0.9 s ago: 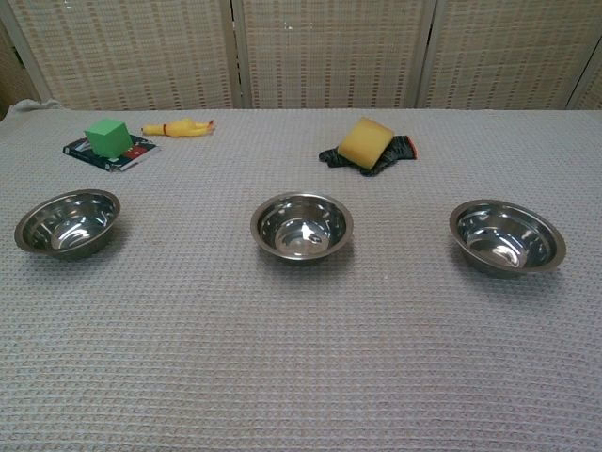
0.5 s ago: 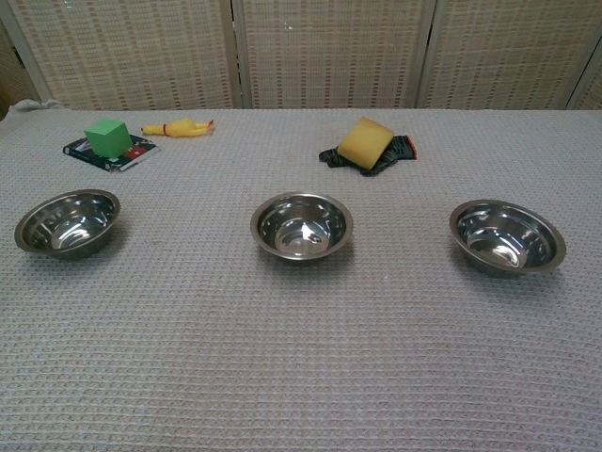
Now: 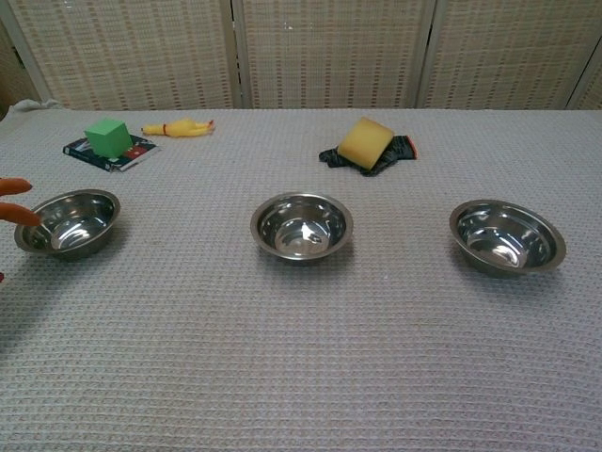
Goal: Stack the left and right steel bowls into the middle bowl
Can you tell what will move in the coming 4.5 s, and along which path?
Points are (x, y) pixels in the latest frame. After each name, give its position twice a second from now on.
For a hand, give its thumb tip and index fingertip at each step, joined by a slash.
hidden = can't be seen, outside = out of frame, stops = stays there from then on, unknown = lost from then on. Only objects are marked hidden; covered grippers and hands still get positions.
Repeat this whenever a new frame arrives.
steel bowl: (68, 224) (64, 227) (89, 204) (223, 174) (294, 210) (304, 225) stops
steel bowl: (507, 238) (507, 238) (507, 238) (507, 238) (507, 238) (507, 238) (507, 238) (485, 187) (374, 180) (312, 216)
left robot hand: (2, 277)/(39, 222) (27, 264)/(39, 243) (71, 236)/(72, 227) (200, 206)/(203, 197) (263, 228)/(295, 185) (192, 234)/(233, 167) (113, 225)/(158, 153) (87, 212)/(127, 136) outside outside
right robot hand: outside outside outside outside outside outside (532, 287)/(511, 259) (505, 237)/(502, 224) (390, 226)/(391, 217) (350, 247)/(319, 166)

